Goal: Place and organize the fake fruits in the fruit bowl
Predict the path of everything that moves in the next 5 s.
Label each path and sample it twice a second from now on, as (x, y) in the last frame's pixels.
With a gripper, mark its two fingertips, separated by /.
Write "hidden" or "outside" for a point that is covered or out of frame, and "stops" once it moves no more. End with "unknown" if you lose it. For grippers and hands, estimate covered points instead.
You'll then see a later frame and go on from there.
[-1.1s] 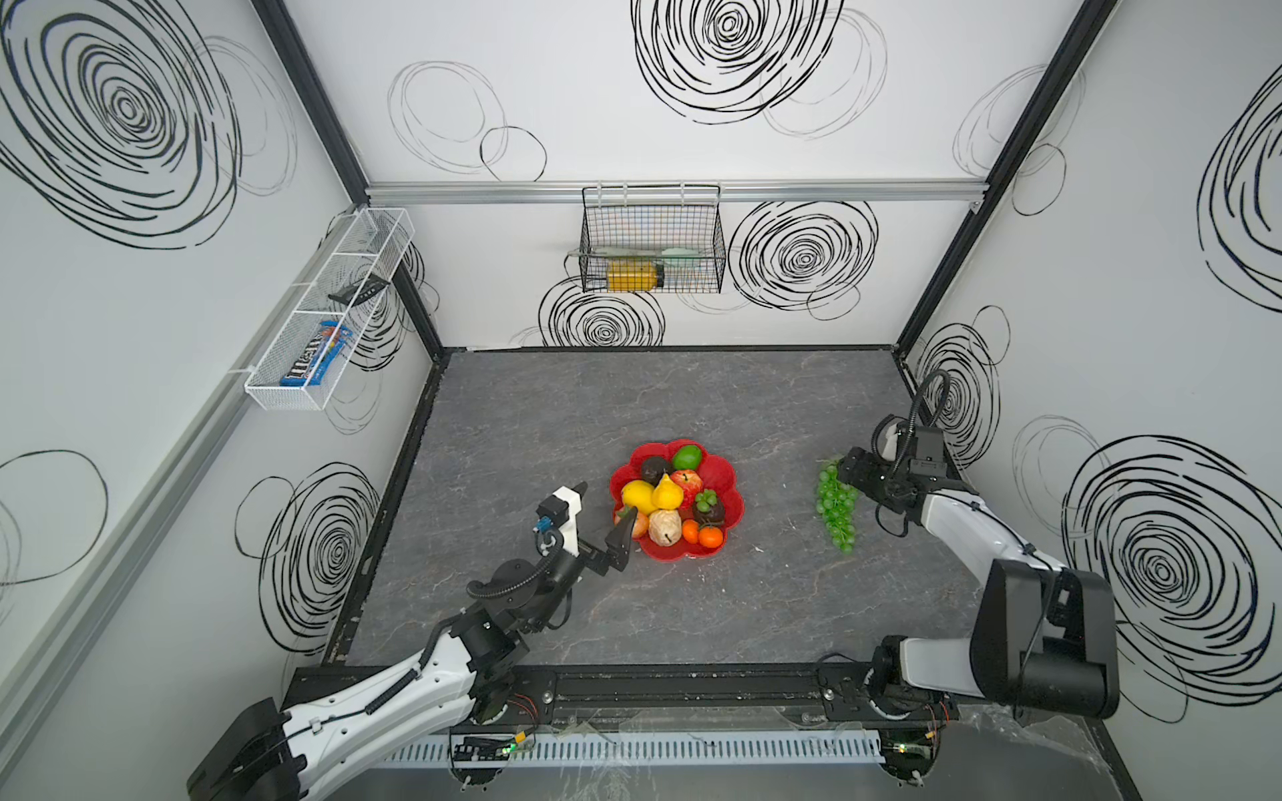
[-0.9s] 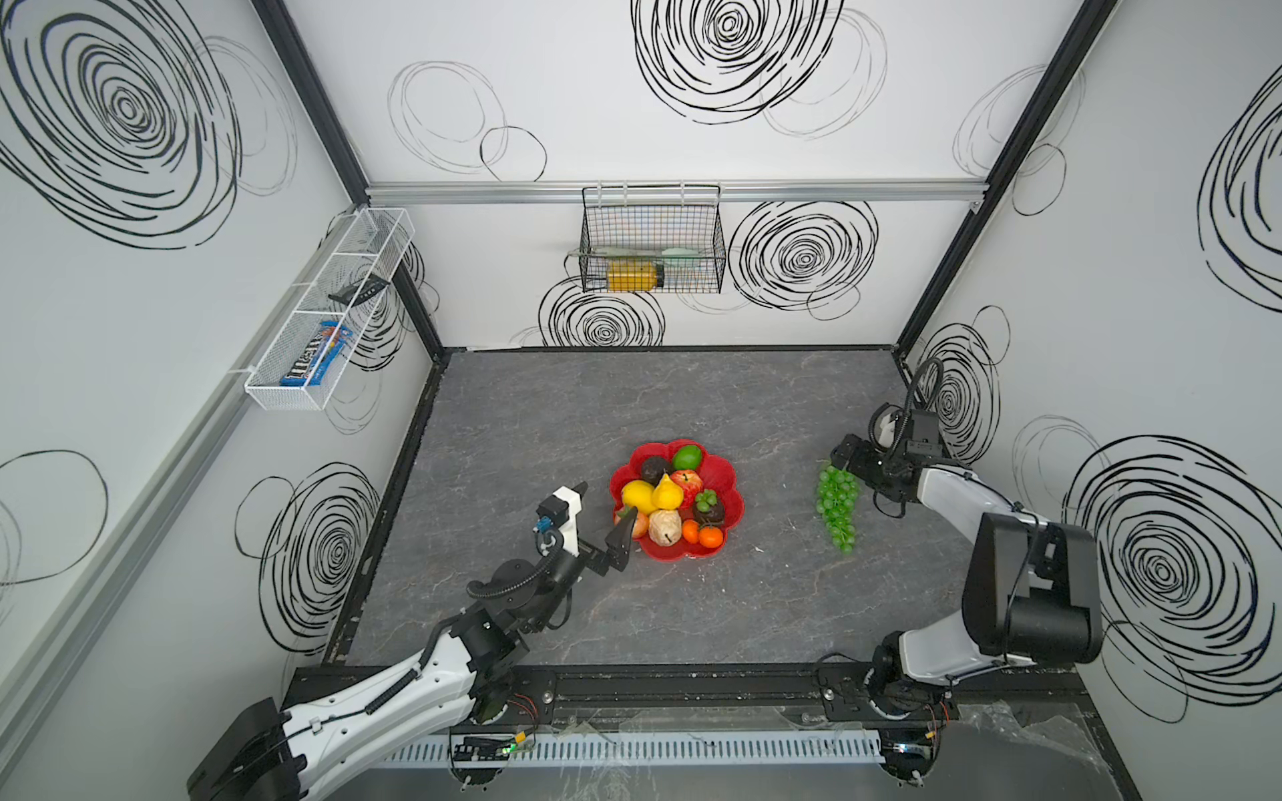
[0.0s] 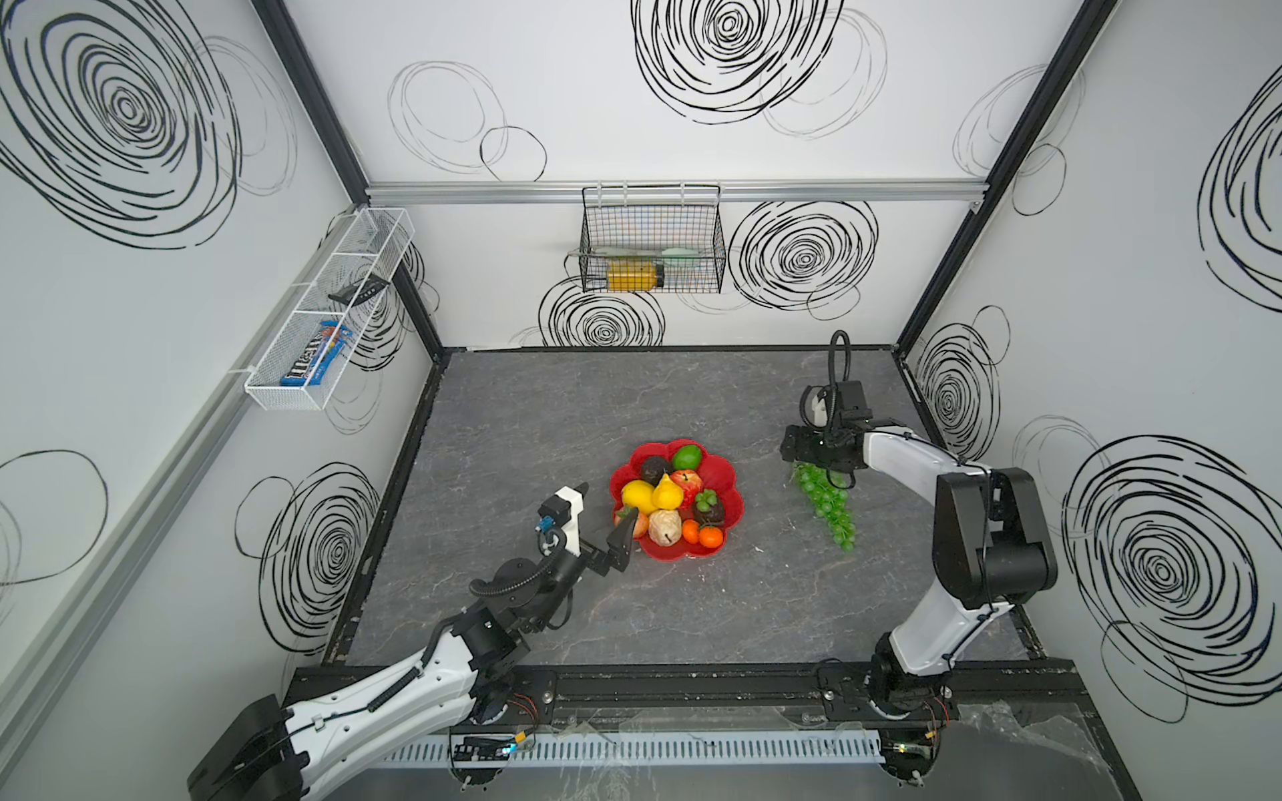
green grape bunch with leaf: (827, 501) (831, 505) (831, 505) (831, 505) (831, 505) (826, 499) (795, 480) (756, 460) (745, 461) (734, 475) (723, 493)
robot's right gripper: (781, 448)/(822, 456) (775, 457)/(806, 457) (781, 468)/(804, 468) (785, 473)/(802, 472) (793, 467)/(803, 467) (800, 465)/(802, 465) (784, 444)/(786, 444) (770, 440)/(771, 440) (754, 435)/(755, 435) (737, 450)/(738, 449) (740, 466)/(741, 466)

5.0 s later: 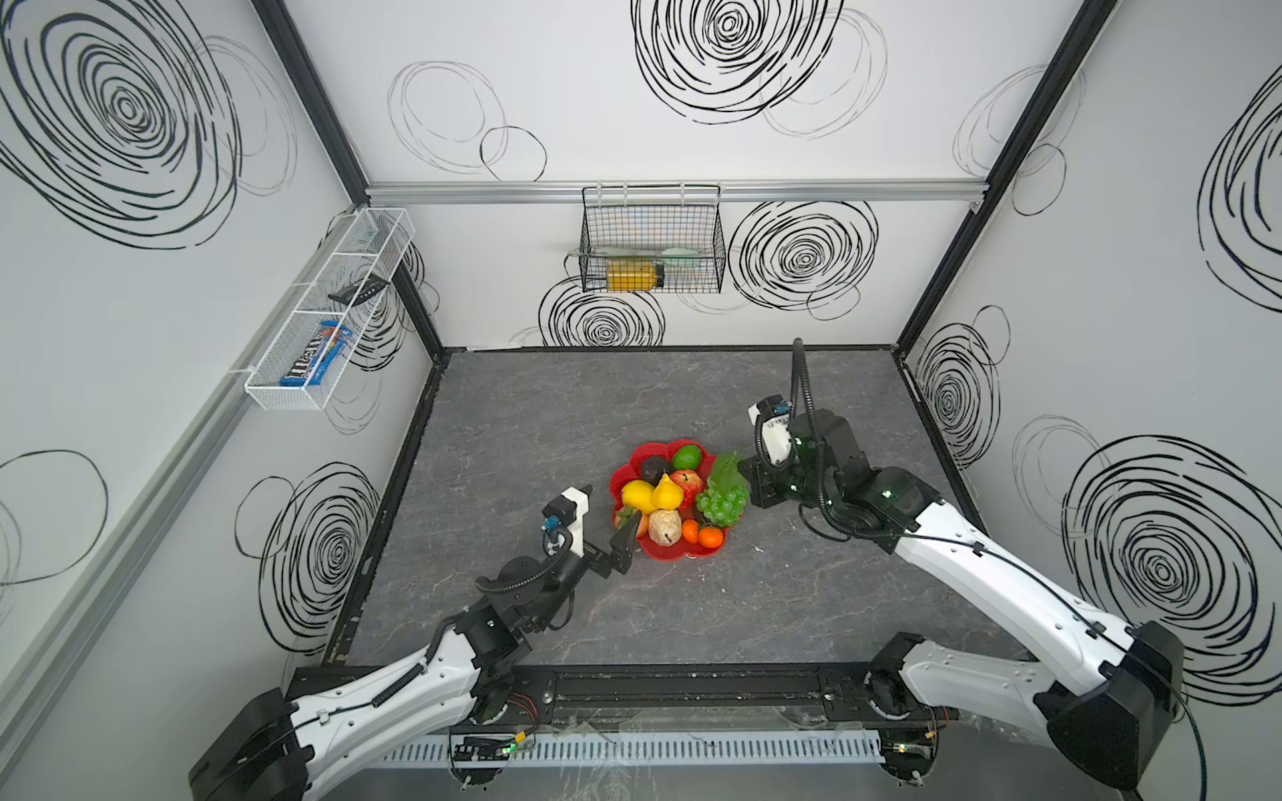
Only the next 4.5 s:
robot's left gripper: (592, 487)/(640, 512) (592, 487)/(640, 512) (593, 487)/(640, 512) (593, 487)/(640, 512) (593, 487)/(640, 512) (592, 487)/(640, 512) (586, 487)/(634, 508) (492, 484)/(547, 470) (450, 490)/(499, 466) (481, 469)/(531, 461)
robot's right gripper: (740, 466)/(741, 466) (734, 450)/(735, 450) (729, 442)/(731, 442) (716, 446)/(717, 446) (700, 459)/(701, 458) (684, 461)/(694, 457) (708, 443)/(738, 433) (821, 445)/(873, 452) (831, 455)/(881, 465) (829, 452)/(879, 458)

